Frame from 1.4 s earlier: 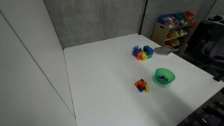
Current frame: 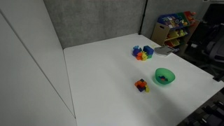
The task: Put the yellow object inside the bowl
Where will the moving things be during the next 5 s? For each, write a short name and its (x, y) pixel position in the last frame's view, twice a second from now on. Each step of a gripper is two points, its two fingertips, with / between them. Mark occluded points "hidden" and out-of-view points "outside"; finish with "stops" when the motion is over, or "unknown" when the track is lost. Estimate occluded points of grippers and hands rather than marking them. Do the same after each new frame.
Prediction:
gripper: (202, 50)/(193, 53) (191, 61)/(181, 66) (181, 72)/(172, 78) (176, 80)/(166, 85) (176, 81)/(166, 86) (170, 84)/(161, 89) (163, 88)/(153, 92) (156, 90)/(146, 94) (152, 88)/(143, 91) (153, 87)/(143, 89) (154, 90)/(144, 91)

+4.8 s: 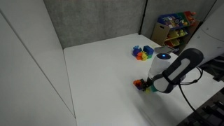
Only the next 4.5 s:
yellow block: (147, 91) (147, 91) (147, 91) (153, 85) (159, 79) (164, 73) (164, 76) stops
gripper: (154, 88)/(144, 90) (153, 89)/(143, 91) (148, 89)/(144, 90) (148, 86)/(145, 86) (153, 77)/(150, 78) (166, 72)/(162, 73) (175, 69)/(168, 70) (180, 66)/(169, 68) (189, 59)/(179, 62) (196, 48)/(186, 52)

